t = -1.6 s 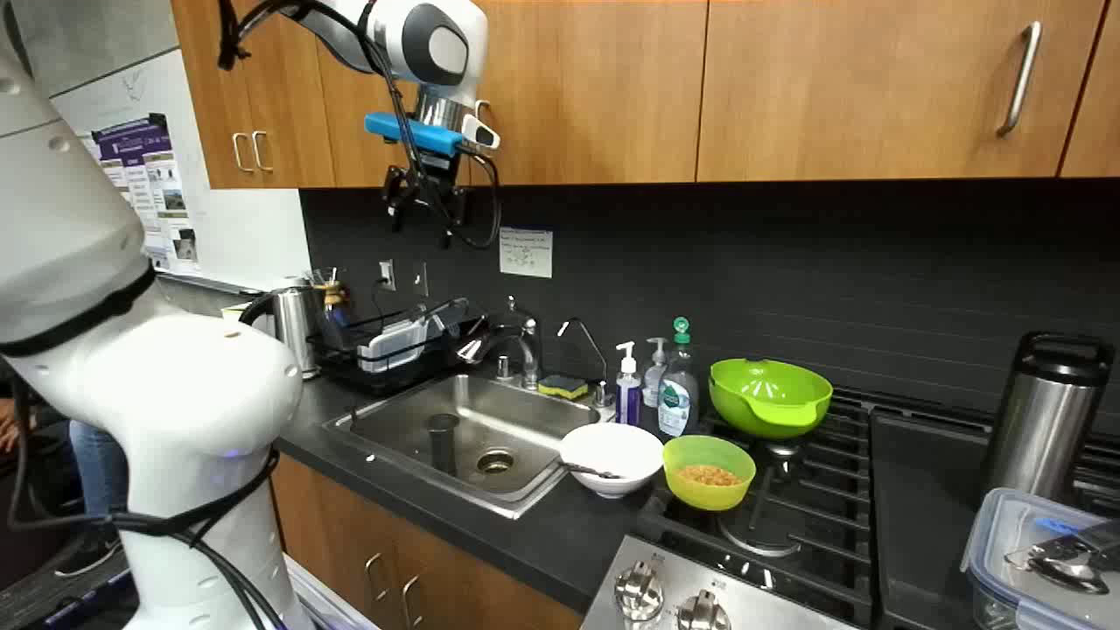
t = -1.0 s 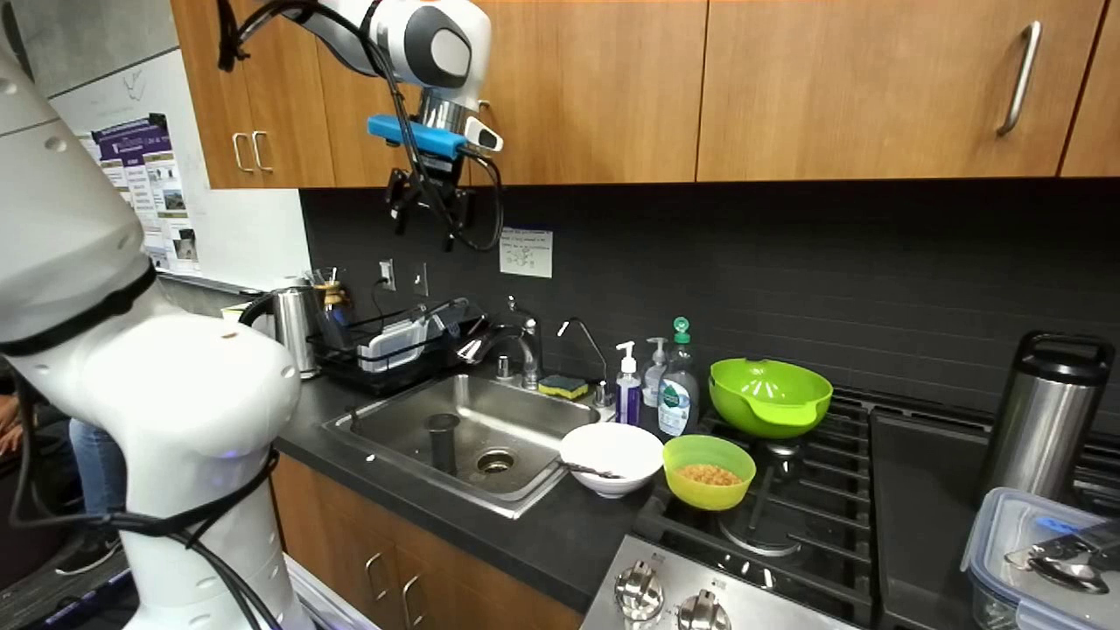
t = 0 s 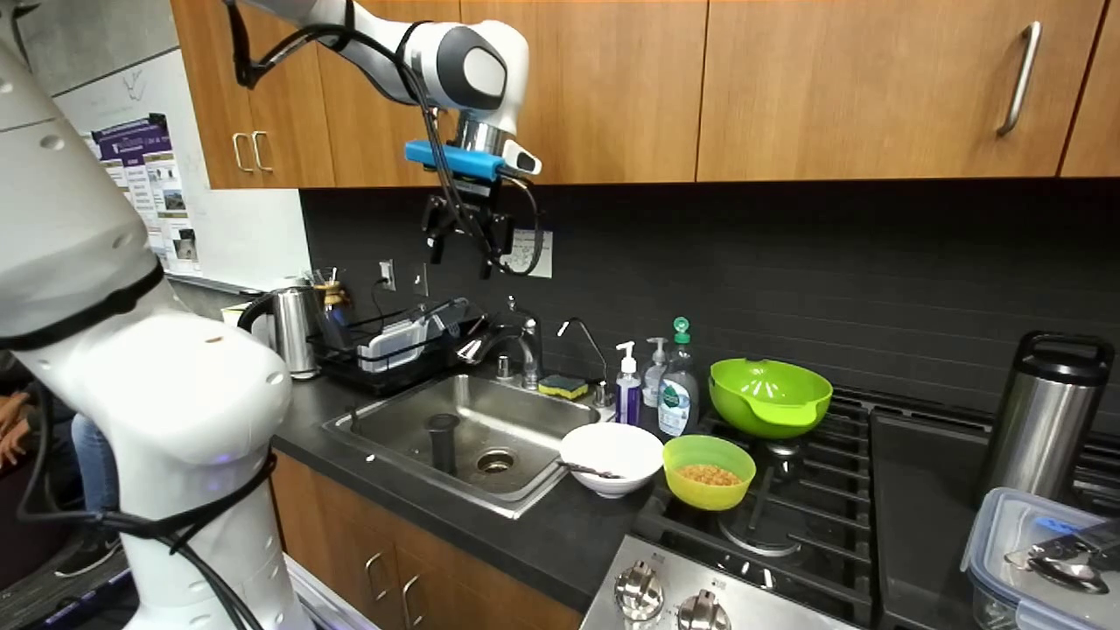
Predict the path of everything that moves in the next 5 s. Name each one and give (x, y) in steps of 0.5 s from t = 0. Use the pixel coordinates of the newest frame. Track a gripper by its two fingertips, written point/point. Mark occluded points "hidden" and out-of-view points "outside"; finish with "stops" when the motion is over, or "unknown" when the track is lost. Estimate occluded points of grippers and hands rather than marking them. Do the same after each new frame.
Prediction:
gripper: (483, 279)/(437, 264) (512, 294)/(465, 282) (538, 308)/(490, 299) (567, 316)/(520, 307) (584, 325)/(537, 315) (587, 350)/(540, 337) stops

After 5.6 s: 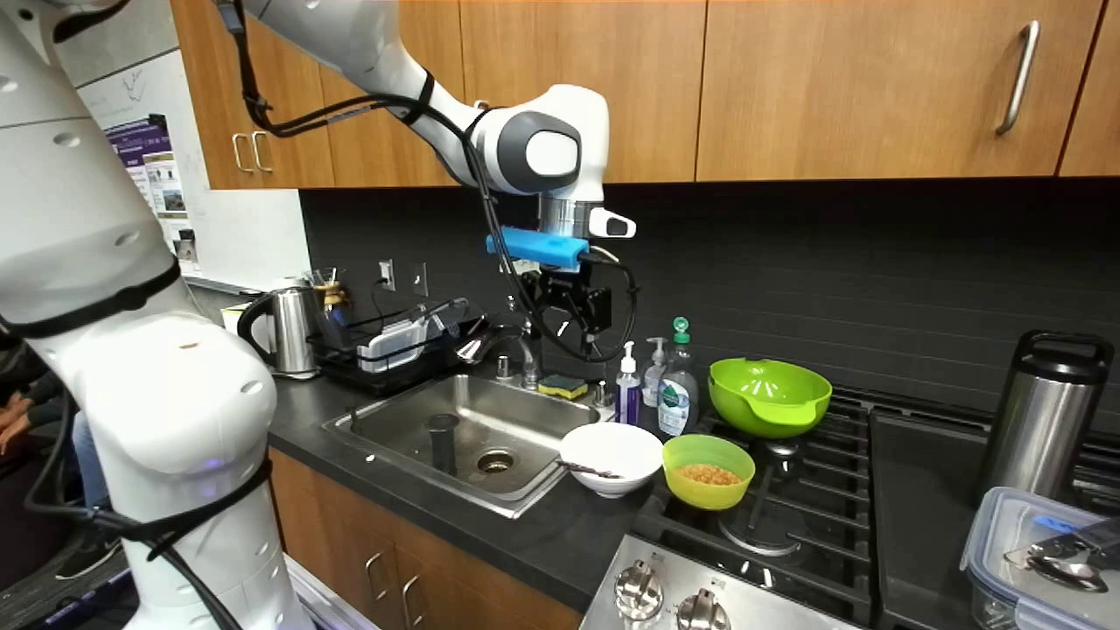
gripper: (584, 356)/(539, 340) (580, 370)/(535, 354) (578, 392)/(533, 374) (571, 411)/(527, 392) (566, 430)/(522, 409) (562, 445)/(518, 424) (556, 461)/(513, 439) (555, 466)/(511, 444) (558, 465)/(512, 444) stops

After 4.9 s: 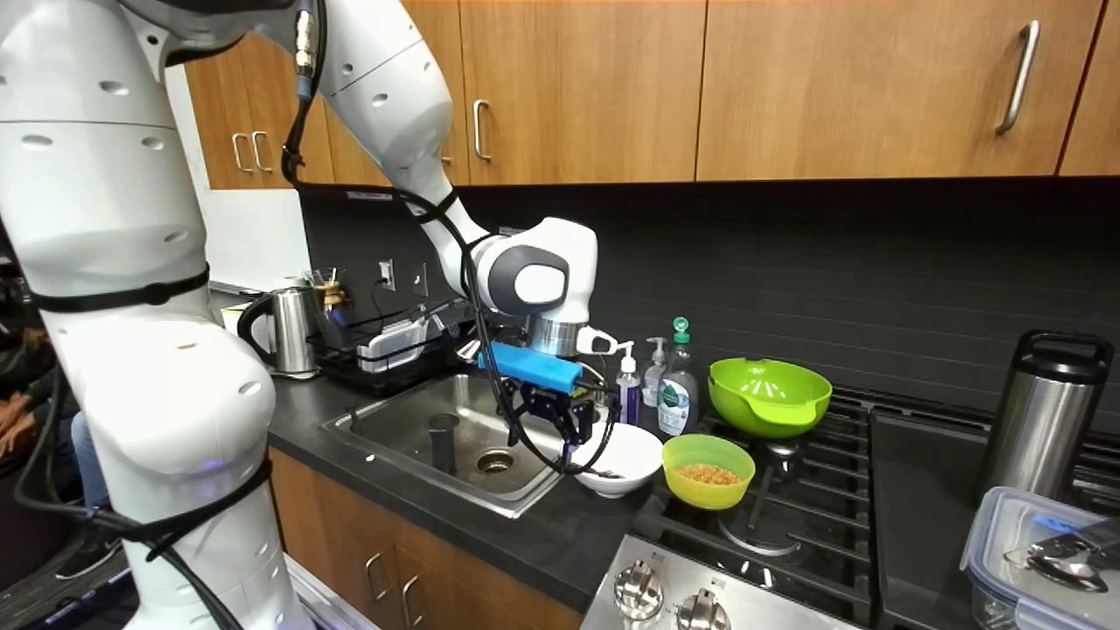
gripper: (564, 464)/(515, 445) (563, 463)/(514, 445) (563, 464)/(514, 445) (567, 464)/(519, 445) (573, 465)/(526, 446) (579, 469)/(531, 452) (583, 471)/(535, 456) (587, 468)/(541, 454) stops

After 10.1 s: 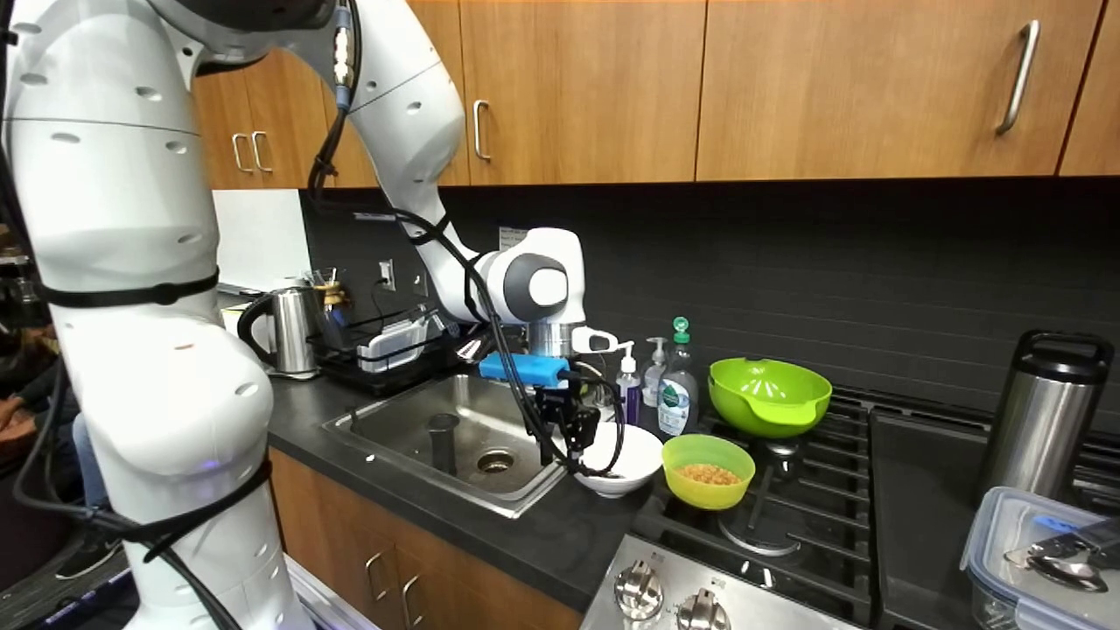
metal fork: (591, 471) (591, 471) (591, 471) (591, 471) (591, 471) (591, 471) (591, 471) (591, 471) (591, 471) (584, 460) (576, 450)

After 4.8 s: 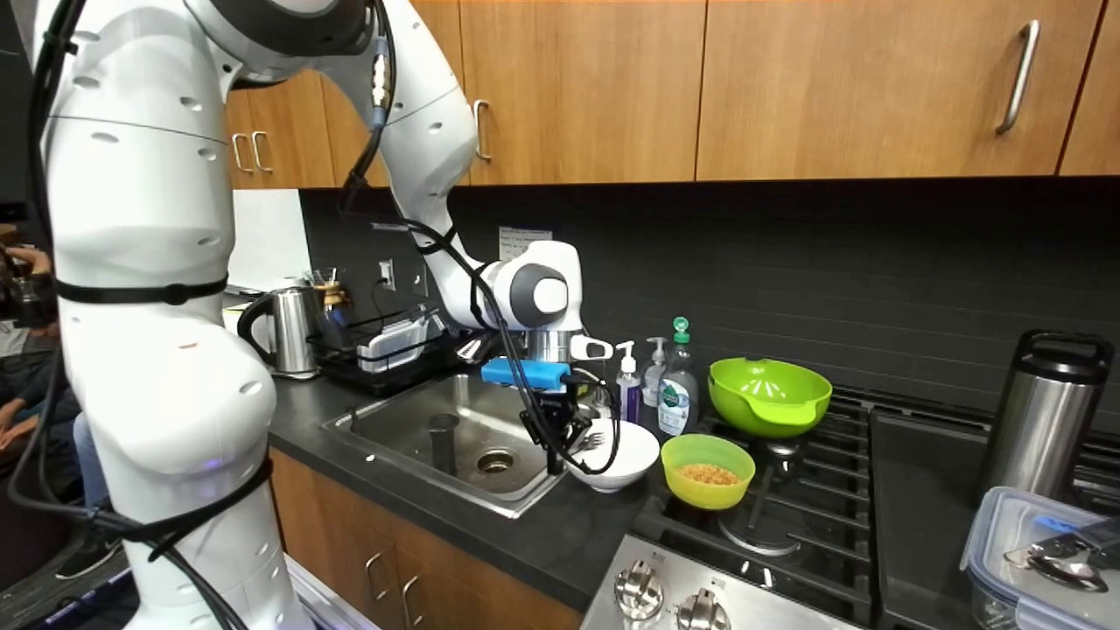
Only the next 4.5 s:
metal fork: (576, 450) (576, 451) (581, 429) (588, 411) (591, 406) (593, 400) (597, 395) (603, 391) (614, 394) (626, 399)
gripper: (557, 473)/(555, 472) (557, 473)/(555, 472) (560, 451)/(558, 450) (567, 431)/(565, 431) (568, 428)/(567, 428) (564, 421)/(562, 421) (565, 413)/(564, 412) (567, 407)/(566, 407) (570, 405)/(569, 404) (578, 409)/(577, 409)

